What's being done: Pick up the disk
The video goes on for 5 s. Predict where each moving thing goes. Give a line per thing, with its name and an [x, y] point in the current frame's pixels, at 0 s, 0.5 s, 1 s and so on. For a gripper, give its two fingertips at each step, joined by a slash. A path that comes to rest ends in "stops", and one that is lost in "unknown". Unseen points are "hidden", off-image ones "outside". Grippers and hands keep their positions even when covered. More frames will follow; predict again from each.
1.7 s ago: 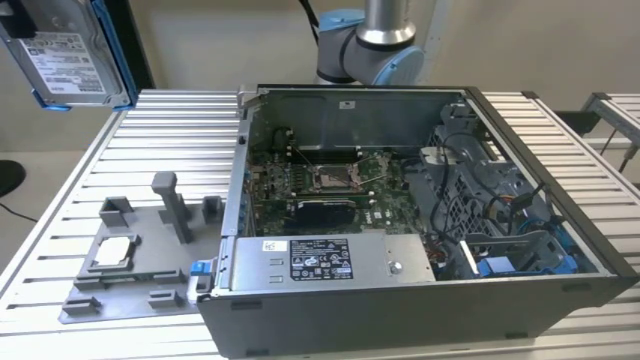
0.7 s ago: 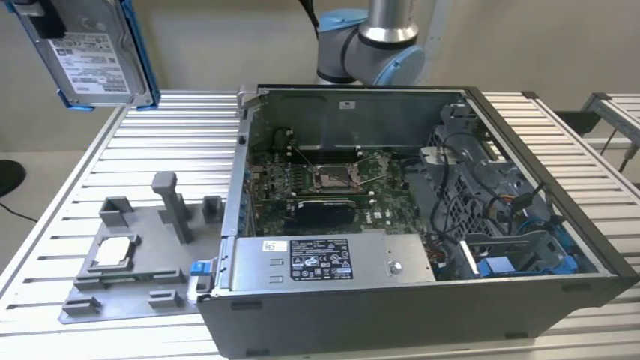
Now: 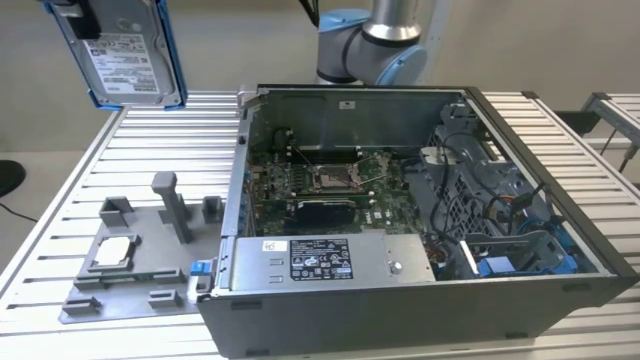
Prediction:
hard disk in blue caddy: [117, 42] [133, 42] [147, 42] [163, 42] [178, 42] [192, 42] [212, 42] [232, 43] [253, 43] [271, 43] [284, 45]
gripper: [96, 30]/[96, 30] [113, 30]/[113, 30] [130, 31]/[130, 31] [145, 31]/[145, 31] [161, 31]/[161, 31] [174, 31]/[174, 31] [192, 32]/[192, 32] [213, 32]/[213, 32] [233, 32]/[233, 32] [253, 33]/[253, 33] [265, 35]/[265, 35]

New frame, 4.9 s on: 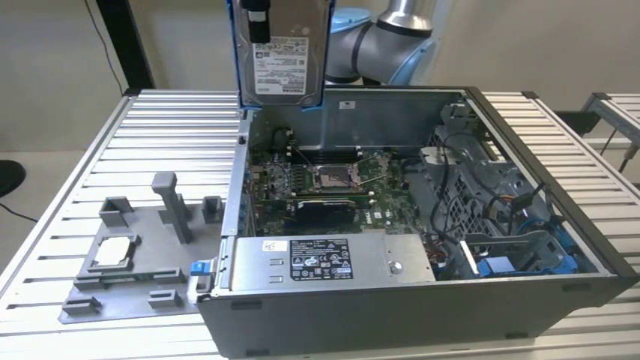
hard disk in blue caddy: [282, 44] [291, 47] [298, 51] [304, 55] [310, 60] [315, 65] [321, 71] [326, 79] [332, 87] [339, 94] [348, 102]
gripper: [263, 34]/[263, 34] [272, 37]/[272, 37] [279, 40]/[279, 40] [284, 45]/[284, 45] [289, 49]/[289, 49] [295, 55]/[295, 55] [299, 61]/[299, 61] [304, 69]/[304, 69] [309, 77]/[309, 77] [314, 85]/[314, 85] [324, 92]/[324, 92]

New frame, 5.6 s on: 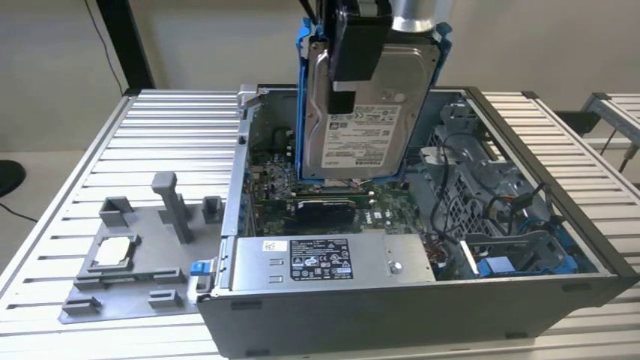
hard disk in blue caddy: [365, 110] [381, 116] [398, 122] [417, 128] [438, 131] [458, 134] [480, 137] [504, 138] [528, 139] [545, 144] [559, 150]
gripper: [340, 100]/[340, 100] [355, 106]/[355, 106] [372, 113]/[372, 113] [390, 119]/[390, 119] [409, 124]/[409, 124] [434, 126]/[434, 126] [460, 127]/[460, 127] [485, 127]/[485, 127] [509, 129]/[509, 129] [532, 131]/[532, 131] [552, 135]/[552, 135]

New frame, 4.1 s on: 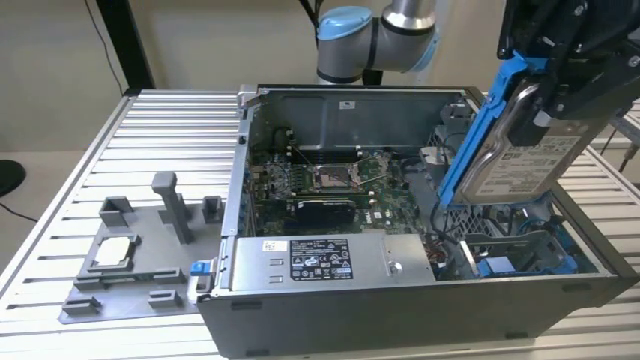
hard disk in blue caddy: [533, 139] [548, 145] [562, 152] [577, 158] [577, 168] [573, 177] [567, 180] [560, 183] [553, 186] stops
gripper: [514, 129]/[514, 129] [537, 131]/[537, 131] [555, 137]/[555, 137] [564, 150]/[564, 150] [567, 163]/[567, 163] [562, 171]/[562, 171] [557, 175]/[557, 175] [552, 175]/[552, 175] [547, 179]/[547, 179] stops

